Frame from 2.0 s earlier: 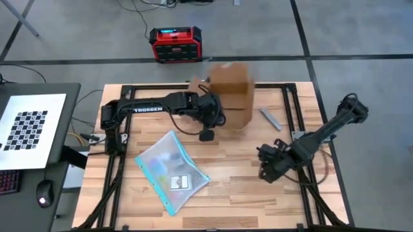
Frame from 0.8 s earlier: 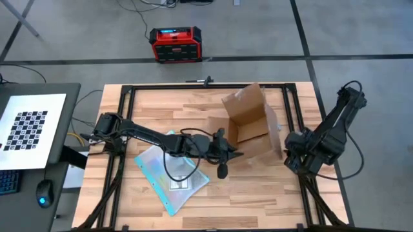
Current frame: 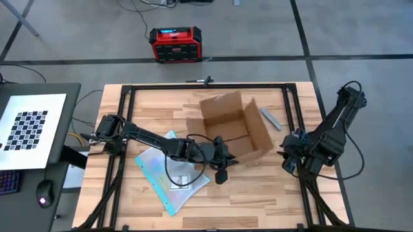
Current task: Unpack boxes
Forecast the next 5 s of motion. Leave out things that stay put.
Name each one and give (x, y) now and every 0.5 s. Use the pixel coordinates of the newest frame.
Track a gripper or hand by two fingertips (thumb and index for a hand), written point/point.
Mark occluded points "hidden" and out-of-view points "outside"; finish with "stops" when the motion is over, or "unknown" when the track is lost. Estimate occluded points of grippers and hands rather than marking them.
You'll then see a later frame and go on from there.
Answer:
brown cardboard box: (231, 131) (230, 131) (236, 136) (246, 144) (239, 141) (236, 142) (231, 142) (228, 142) (223, 146) (217, 151) (221, 145)
robot's left gripper: (238, 160)/(239, 162) (235, 164)/(235, 166) (240, 161)/(240, 161) (241, 168)/(241, 168) (240, 170)/(240, 176) (239, 172)/(239, 179) (221, 165)/(223, 172) (206, 166)/(209, 172) (218, 171)/(221, 176) (230, 163)/(233, 168) (233, 161)/(235, 167)
robot's right gripper: (278, 152)/(280, 147) (278, 156)/(281, 151) (277, 160)/(279, 154) (269, 155)/(272, 150) (268, 152)/(271, 147) (267, 150)/(269, 144) (267, 149)/(270, 144) (264, 149)/(266, 144) (252, 148)/(254, 143) (246, 145)/(247, 138) (251, 137)/(252, 130)

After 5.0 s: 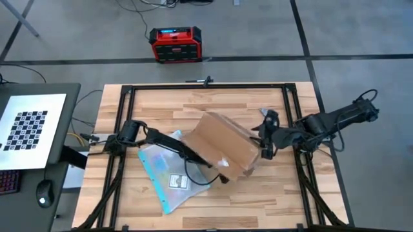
brown cardboard box: (221, 145) (222, 152) (220, 162) (218, 168) (211, 171) (199, 173) (208, 167) (211, 167) (206, 169) stops
clear zip pouch with teal edges: (172, 171) (172, 171) (172, 171) (171, 171) (167, 171) (161, 172) stops
red and yellow tape dispenser: hidden (374, 194) (362, 165) (338, 123) (308, 79) (276, 30) (242, 13) hidden hidden hidden hidden
human hand on the left: outside (370, 199)/(364, 203) (360, 169)/(355, 173) (340, 126)/(336, 130) (312, 81)/(308, 85) (279, 32)/(275, 36) (246, 14)/(243, 18) outside outside outside outside
robot's left gripper: (232, 162)/(234, 168) (224, 171)/(224, 171) (213, 183)/(214, 186) (195, 184)/(197, 188) (170, 169)/(172, 172) (157, 180)/(159, 184) (174, 180)/(176, 184) (192, 172)/(194, 176) (181, 177)/(183, 180) (186, 183)/(188, 186) (188, 178)/(190, 180)
robot's right gripper: (251, 137)/(252, 130) (247, 150)/(248, 143) (245, 164)/(245, 157) (242, 168)/(242, 162) (239, 167)/(239, 160) (209, 171)/(210, 163) (231, 160)/(232, 153) (243, 159)/(244, 152) (247, 162)/(248, 155) (237, 167)/(238, 160) (233, 166)/(234, 159)

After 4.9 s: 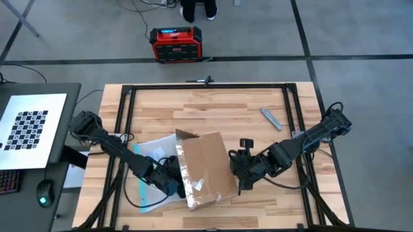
brown cardboard box: (205, 169) (206, 169) (218, 166) (226, 151) (223, 153) (219, 155) (216, 157) (216, 157) (215, 157) (211, 158) (201, 163)
robot's left gripper: (189, 176)/(191, 179) (194, 181)/(196, 184) (217, 174)/(218, 177) (232, 164)/(233, 167) (207, 172)/(208, 175) (194, 182)/(195, 186) (207, 161)/(208, 165) (225, 164)/(226, 168) (223, 158)/(224, 162) (224, 155)/(225, 159) (205, 160)/(206, 164)
robot's right gripper: (232, 167)/(232, 160) (235, 166)/(235, 159) (233, 168)/(233, 161) (245, 150)/(245, 143) (241, 150)/(241, 143) (253, 154)/(254, 147) (234, 162)/(234, 155) (262, 171)/(263, 164) (251, 182)/(253, 176) (248, 182)/(249, 176) (246, 184)/(248, 178)

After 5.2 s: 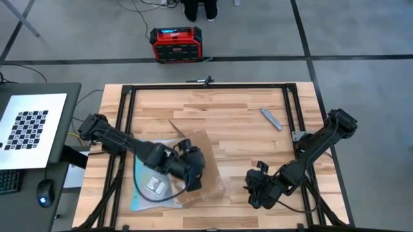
brown cardboard box: (196, 166) (184, 173) (186, 175) (200, 177) (215, 171) (223, 164) (225, 161) (225, 159) stops
clear zip pouch with teal edges: (158, 175) (154, 178) (155, 181) (159, 184) stops
robot's left gripper: (200, 165)/(201, 169) (179, 174)/(181, 178) (166, 181)/(168, 185) (170, 181)/(172, 185) (180, 169)/(182, 172) (191, 165)/(193, 168) (210, 174)/(212, 177) (197, 164)/(198, 167) (189, 149)/(190, 152) stops
robot's right gripper: (243, 187)/(245, 181) (237, 192)/(238, 186) (232, 191)/(233, 185) (234, 185)/(236, 179) (245, 176)/(247, 171) (252, 179)/(253, 174) (251, 158)/(252, 153) (256, 132)/(259, 127) (267, 116)/(271, 113) (266, 116)/(273, 111) (266, 121)/(270, 118)

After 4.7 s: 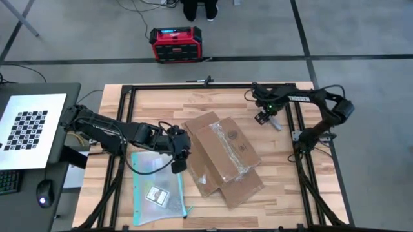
brown cardboard box: (224, 157) (224, 157) (224, 157) (224, 157) (222, 158) (220, 158) (222, 159) (220, 156) (218, 156) (217, 157) (217, 149)
grey utility knife: (271, 119) (272, 120) (271, 126) (243, 139) (230, 142) (222, 146) (219, 147) (218, 145) (218, 144) (232, 150) (249, 157)
robot's left gripper: (190, 149)/(191, 153) (190, 148)/(191, 151) (195, 144)/(195, 148) (201, 139)/(202, 142) (199, 139)/(200, 143) (198, 139)/(198, 143) (194, 140)/(195, 144) (194, 140)/(195, 144) (196, 140)/(196, 144) (201, 145)/(201, 149) (211, 152)/(211, 156)
robot's right gripper: (265, 119)/(272, 113) (265, 120)/(268, 117) (265, 125)/(268, 122) (237, 137)/(238, 133) (216, 147)/(219, 143) (210, 153)/(214, 144) (222, 154)/(226, 143) (220, 152)/(225, 142) (219, 146)/(222, 142) (231, 151)/(233, 146) (254, 174)/(255, 170)

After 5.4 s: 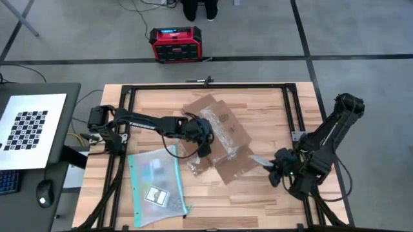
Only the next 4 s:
brown cardboard box: (216, 137) (217, 139) (217, 139) (212, 136) (208, 134) stops
grey utility knife: (261, 161) (254, 156) (254, 155) (248, 152) (246, 148) (245, 145) stops
robot's right gripper: (264, 167)/(267, 163) (256, 160)/(259, 157) (256, 160)/(259, 157) (252, 157)/(255, 154) (247, 152)/(250, 149) stops

